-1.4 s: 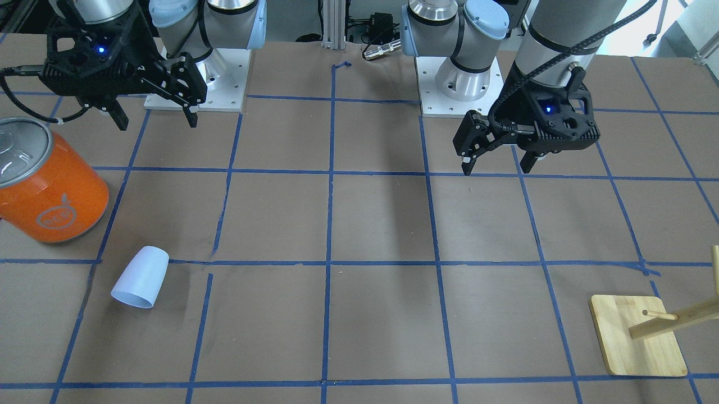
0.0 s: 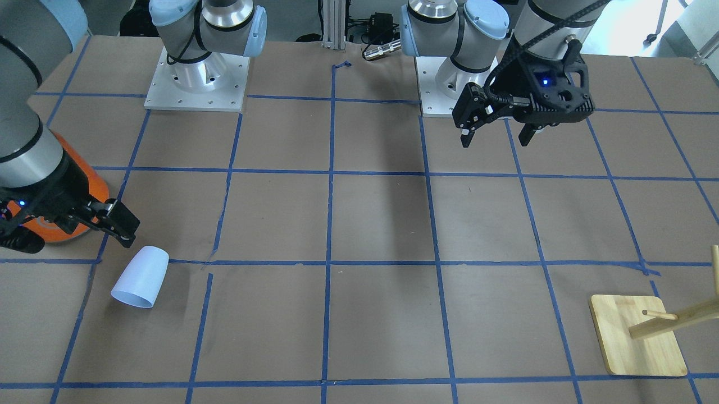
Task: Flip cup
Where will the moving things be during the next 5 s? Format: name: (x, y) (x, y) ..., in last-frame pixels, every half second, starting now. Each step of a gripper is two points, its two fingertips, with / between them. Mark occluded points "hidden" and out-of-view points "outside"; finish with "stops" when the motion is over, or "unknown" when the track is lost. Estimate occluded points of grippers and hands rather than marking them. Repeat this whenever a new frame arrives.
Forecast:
light blue cup: (140, 277) (140, 277) (140, 277) (140, 277) (140, 277) (140, 277) (140, 277) (140, 277) (140, 277) (156, 276) (189, 274)
robot's left gripper: (518, 143)/(465, 145) (512, 138)/(461, 140) (512, 141)/(461, 143) (514, 143)/(463, 146) (516, 145)/(464, 147) (517, 146)/(466, 149) (520, 148)/(469, 152) (525, 149)/(475, 153) (531, 149)/(480, 154) (535, 149)/(485, 155) (537, 149)/(487, 155)
robot's right gripper: (130, 242)/(77, 230) (142, 280)/(98, 264) (151, 290)/(109, 274) (152, 293)/(111, 278) (155, 299)/(114, 286) (160, 295)/(119, 285) (160, 296)/(121, 288) (159, 298)/(120, 291) (156, 300)/(121, 294) (150, 299)/(133, 298) (151, 294)/(136, 294)

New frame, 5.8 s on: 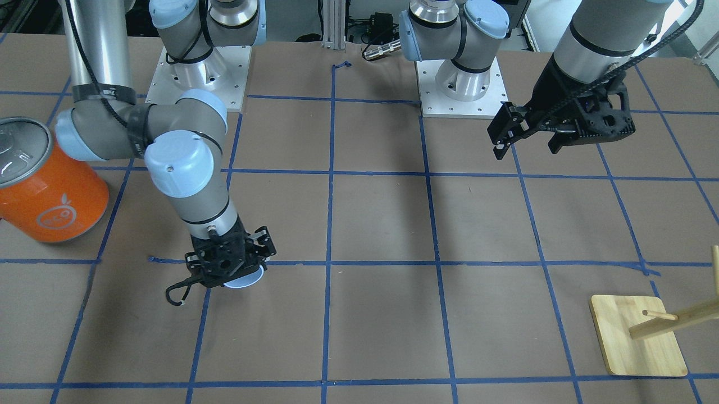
light blue cup: (243, 270) (278, 259) (303, 254) (327, 249) (334, 251) (340, 254) (346, 255) (350, 256) (355, 257) stops
robot's left gripper: (548, 150)/(498, 156) (561, 152)/(510, 158) (563, 153)/(513, 158) (566, 154)/(515, 159) (585, 153)/(536, 161) (589, 153)/(541, 161) (589, 153)/(541, 161) (588, 152)/(540, 160) (587, 153)/(539, 161) (587, 153)/(539, 161) (577, 160)/(528, 167)
robot's right gripper: (251, 273)/(238, 278) (296, 255)/(285, 263) (327, 246)/(319, 256) (350, 248)/(349, 259) (363, 250)/(364, 261) (365, 250)/(366, 261) (369, 248)/(371, 259) (370, 246)/(372, 263) (366, 237)/(369, 272) (355, 232)/(352, 270) (320, 231)/(297, 270)

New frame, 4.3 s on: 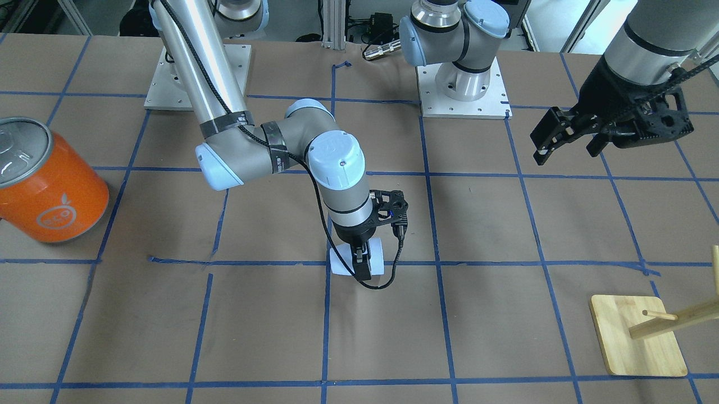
light blue cup: (357, 257) (357, 257) (357, 257) (357, 257) (357, 257) (357, 257) (357, 257) (357, 257) (356, 258) (372, 264) (424, 282)
robot's left gripper: (587, 153)/(539, 161) (586, 155)/(537, 163) (551, 174)/(502, 178) (486, 211)/(442, 208) (439, 239)/(399, 234) (410, 251)/(373, 244) (398, 257)/(362, 251) (386, 255)/(352, 251) (374, 261)/(360, 261) (379, 269)/(376, 270) (413, 281)/(410, 282)
robot's right gripper: (362, 235)/(363, 272) (342, 232)/(329, 271) (285, 214)/(252, 253) (245, 174)/(196, 206) (211, 143)/(149, 160) (197, 104)/(133, 110) (190, 104)/(124, 108) (180, 134)/(113, 135) (181, 144)/(114, 145) stops

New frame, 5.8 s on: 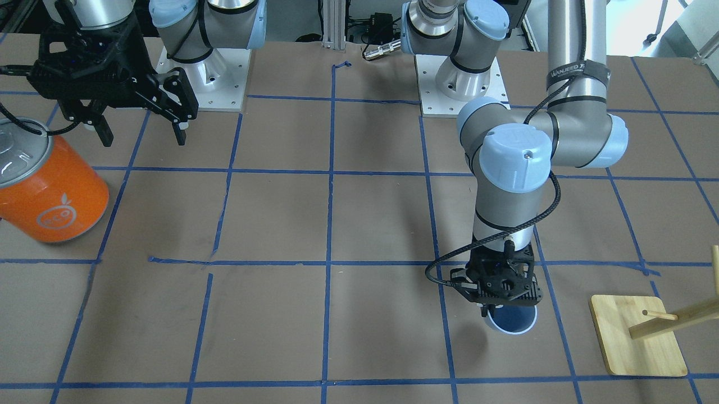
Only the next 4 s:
robot's left gripper: (486, 313)/(483, 313) (501, 312)/(498, 312) (495, 320)/(492, 320) (494, 322)/(491, 321) (515, 310)/(480, 308) (544, 259)/(490, 258) (543, 191)/(488, 193) (534, 167)/(481, 172) (529, 155)/(477, 159)

